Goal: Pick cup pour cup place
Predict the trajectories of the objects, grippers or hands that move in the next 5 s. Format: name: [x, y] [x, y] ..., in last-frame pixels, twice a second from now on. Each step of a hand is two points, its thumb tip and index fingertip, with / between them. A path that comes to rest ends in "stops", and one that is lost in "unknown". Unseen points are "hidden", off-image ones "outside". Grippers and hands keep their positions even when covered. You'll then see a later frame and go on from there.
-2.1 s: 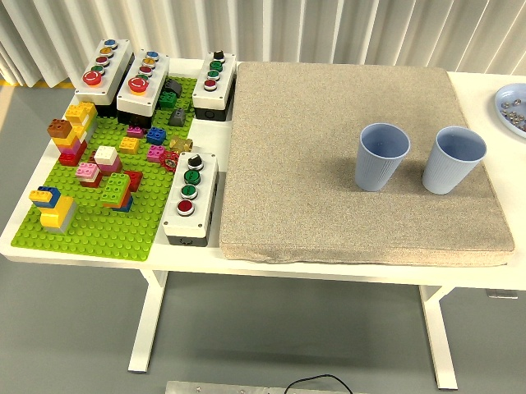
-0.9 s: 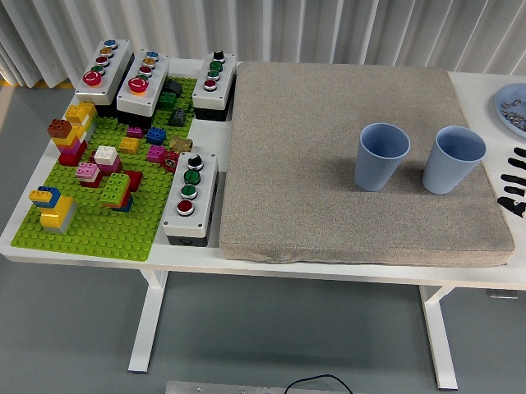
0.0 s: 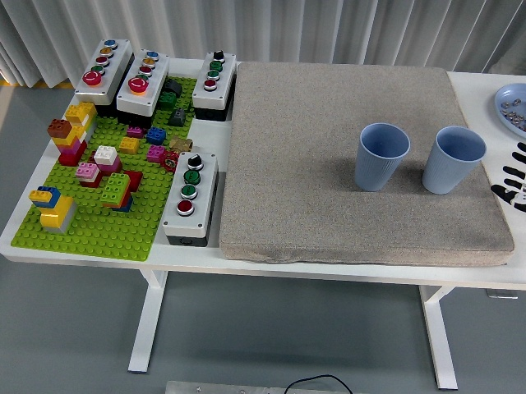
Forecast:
five-fingered robot hand: [492, 188]/[505, 181] [478, 178]/[492, 174] [467, 175]/[481, 172] [466, 176]/[480, 172] [457, 182]/[471, 178] [451, 178]/[463, 178] [445, 173]/[460, 170] [441, 172]/[458, 164] [438, 168]/[456, 156] [434, 166]/[455, 149] [433, 166]/[453, 147]

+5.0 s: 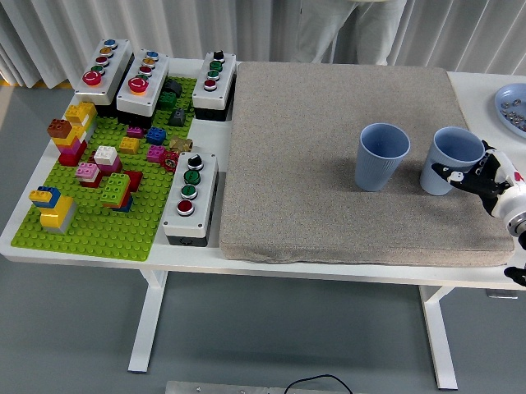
light blue plastic cup: [451, 160] [449, 162] [447, 153] [447, 136] [444, 130] [438, 126] [435, 119] [431, 112] [427, 110] [425, 109] [423, 107]
five-fingered robot hand: [433, 166]/[453, 147] [430, 168]/[450, 148] [427, 163]/[446, 137] [427, 149]/[445, 118] [423, 146]/[441, 111] [419, 146]/[434, 105] [418, 143]/[430, 97] [416, 138]/[425, 87] [412, 138]/[419, 84] [411, 137]/[414, 82] [411, 135]/[410, 79]

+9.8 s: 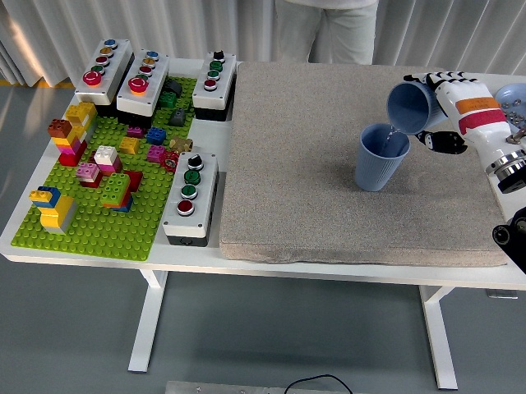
light blue plastic cup: [421, 107] [420, 108] [421, 108] [421, 108] [422, 110] [422, 111] [423, 111] [425, 109] [429, 100] [447, 87] [480, 120]
five-fingered robot hand: [417, 134]/[404, 78] [416, 135]/[403, 80] [417, 135]/[402, 80] [419, 135]/[402, 80] [420, 137]/[401, 82] [421, 138]/[402, 84] [421, 137]/[403, 83] [422, 135]/[404, 81] [424, 127]/[413, 70] [428, 115]/[438, 58] [462, 123]/[483, 105]

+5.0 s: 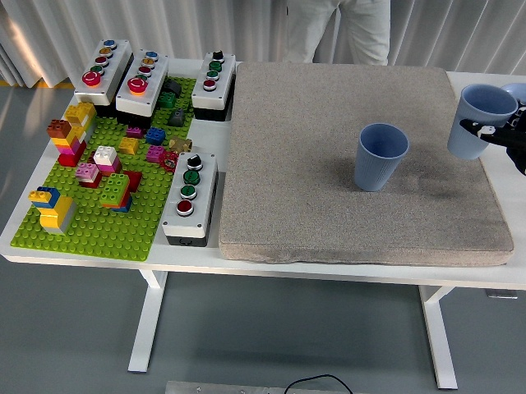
light blue plastic cup: [480, 120] [469, 114] [466, 125] [461, 136] [455, 147] [452, 153] [450, 158] [445, 159] stops
five-fingered robot hand: [462, 123]/[483, 105] [456, 112]/[476, 112] [450, 125]/[471, 118] [443, 139]/[465, 126] [434, 152]/[456, 135] [429, 159]/[451, 139] [429, 163]/[450, 144] [425, 166]/[445, 145] [424, 167]/[445, 146] [424, 169]/[445, 147] [423, 173]/[444, 150]

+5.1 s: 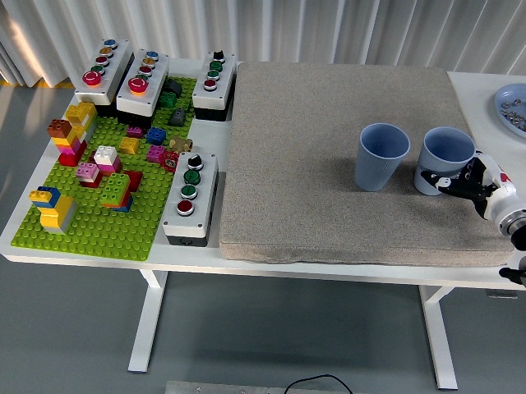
five-fingered robot hand: [422, 174]/[444, 150] [429, 174]/[449, 153] [430, 177]/[450, 160] [435, 180]/[453, 171] [445, 191]/[466, 183] [457, 192]/[478, 183] [468, 173]/[489, 163] [486, 121]/[505, 104] outside outside outside

